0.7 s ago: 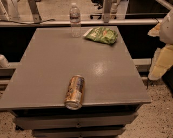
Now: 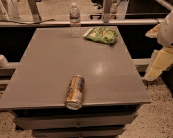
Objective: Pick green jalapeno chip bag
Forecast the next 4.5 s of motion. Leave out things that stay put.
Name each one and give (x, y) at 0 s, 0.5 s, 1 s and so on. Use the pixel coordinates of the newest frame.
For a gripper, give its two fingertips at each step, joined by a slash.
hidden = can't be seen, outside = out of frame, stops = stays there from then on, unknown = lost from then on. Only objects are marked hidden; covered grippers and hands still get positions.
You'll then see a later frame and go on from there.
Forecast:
green jalapeno chip bag: (101, 36) (101, 36) (101, 36) (101, 36) (101, 36) (102, 35) (105, 34) (110, 31) (114, 29) (114, 27)
robot gripper: (148, 79)/(146, 35) (130, 70)/(133, 33) (113, 62)/(120, 31) (108, 51)/(118, 25) (105, 45)/(116, 23) (106, 39)/(113, 28) (111, 34)/(114, 29) (116, 29)/(117, 26) (121, 24)/(121, 21) (122, 21)/(122, 18)

